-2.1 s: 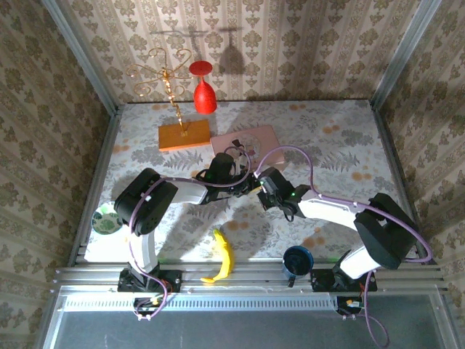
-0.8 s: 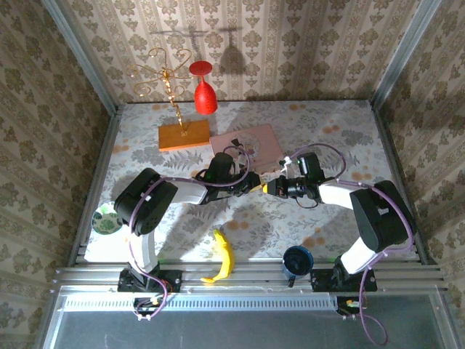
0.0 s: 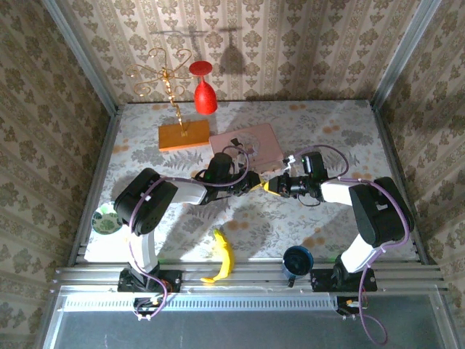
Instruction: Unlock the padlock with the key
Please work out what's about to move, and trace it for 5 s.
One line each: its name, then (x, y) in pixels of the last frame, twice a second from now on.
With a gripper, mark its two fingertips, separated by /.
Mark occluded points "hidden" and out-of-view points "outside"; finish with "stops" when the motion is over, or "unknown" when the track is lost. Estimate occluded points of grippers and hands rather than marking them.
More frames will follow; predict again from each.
robot's left gripper: (262, 182)/(263, 182) (262, 183)/(263, 183) (262, 184)/(263, 183) (261, 186)/(265, 182) (255, 188)/(262, 182) (229, 173)/(249, 169) (205, 171)/(229, 168) (203, 165)/(227, 164) stops
robot's right gripper: (266, 187)/(267, 188) (272, 184)/(274, 185) (278, 182)/(281, 183) (278, 184)/(284, 185) (275, 189)/(282, 189) (265, 186)/(273, 185) (261, 179)/(267, 177) (258, 178)/(264, 177) stops

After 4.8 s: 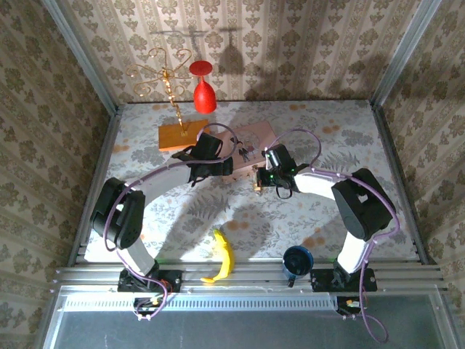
pink tin box: (246, 151) (247, 151) (250, 153) (252, 157) (253, 157) (253, 156) (254, 155) stops
brass padlock: (256, 180) (258, 179) (262, 182) (265, 185) (264, 185) (264, 185) (264, 184) (265, 182) (266, 181) stops
small silver key: (259, 193) (261, 193) (264, 195) (266, 199) (264, 199) (263, 198) (263, 197) (265, 195) (266, 194) stops
robot's left gripper: (202, 165)/(226, 165) (202, 165)/(227, 166) (206, 169)/(230, 170) (208, 172)/(232, 173) (208, 172)/(232, 173) (207, 172)/(232, 173) (207, 172)/(232, 173) (207, 173)/(232, 173) (209, 173)/(233, 172) stops
robot's right gripper: (260, 177)/(260, 177) (260, 176)/(260, 176) (264, 181)/(264, 181) (267, 183)/(267, 183) (266, 183)/(266, 183) (266, 182)/(266, 182) (267, 181)/(267, 181) (268, 179)/(268, 179) (270, 177)/(270, 177) stops

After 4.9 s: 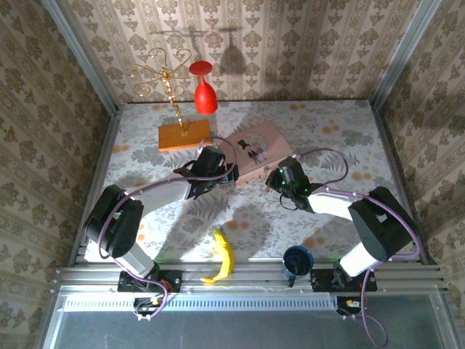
brass padlock: (269, 180) (271, 177) (274, 174) (275, 172) (274, 172) (274, 172) (275, 170) (276, 169) (274, 168) (270, 167) (270, 167)
small silver key: (269, 193) hidden hidden hidden hidden hidden hidden hidden (273, 181) (266, 179) (267, 179)
robot's left gripper: (212, 174)/(232, 171) (211, 174)/(232, 171) (209, 176)/(230, 173) (201, 184)/(223, 181) (209, 152)/(234, 149) (214, 151)/(239, 153) stops
robot's right gripper: (272, 176)/(272, 176) (272, 173)/(272, 173) (274, 170)/(274, 170) (278, 167)/(278, 167) (276, 168)/(276, 168) (278, 167)/(278, 167) (279, 162)/(279, 162) (281, 162)/(281, 162) (283, 153)/(283, 153) (282, 154)/(284, 156) (274, 167)/(279, 170)

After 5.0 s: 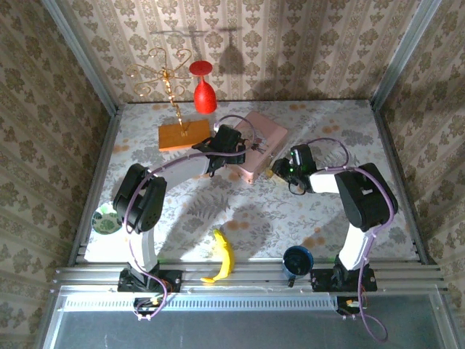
robot's right gripper: (275, 167)/(280, 170) (266, 168)/(272, 171) (256, 174)/(266, 177) (262, 171)/(274, 173) (258, 176)/(273, 177) (259, 176)/(275, 176) (260, 176)/(275, 176) (259, 173)/(273, 174) (264, 173)/(272, 174) (266, 173)/(272, 174) (267, 172)/(273, 173)

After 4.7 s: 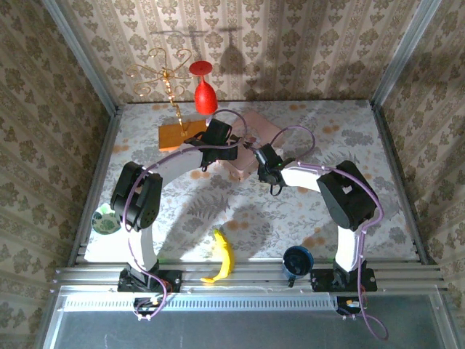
brass padlock: (264, 169) (266, 167) (267, 165) (269, 164) (270, 161) (271, 157) (273, 152) (275, 148) (282, 146) (294, 153) (305, 170)
robot's right gripper: (267, 173)/(273, 174) (268, 172)/(274, 173) (268, 169)/(273, 170) (268, 168)/(273, 170) (269, 167)/(274, 169) (269, 162)/(273, 164) (269, 159)/(274, 161) (272, 154)/(276, 157) (283, 148)/(286, 151) (292, 154)/(297, 157) (306, 173)/(311, 174)

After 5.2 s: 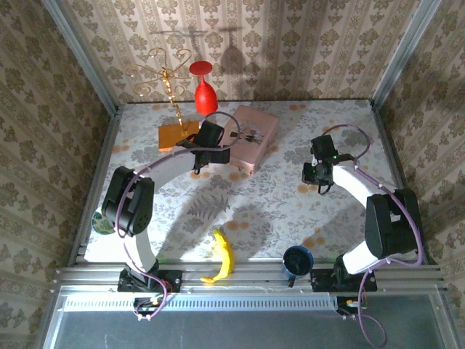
pink tin box: (247, 139) (247, 139) (247, 139) (247, 139) (247, 139) (247, 139) (249, 144) (252, 150) (251, 153) (248, 154) (247, 155)
robot's left gripper: (198, 151)/(223, 153) (193, 153)/(219, 154) (193, 156)/(218, 155) (200, 158)/(223, 152) (212, 161)/(234, 156) (215, 160)/(236, 156) (213, 158)/(232, 153) (220, 150)/(234, 146) (219, 140)/(233, 136) (212, 142)/(233, 136) (161, 152)/(187, 146)
robot's right gripper: (307, 177)/(313, 178) (307, 182)/(313, 182) (304, 172)/(318, 172) (279, 123)/(301, 125) (264, 102)/(279, 105) (265, 112)/(275, 115) (272, 122)/(277, 123) (285, 145)/(290, 145) (277, 159)/(286, 161) (285, 158)/(304, 161) (318, 161)/(346, 166)

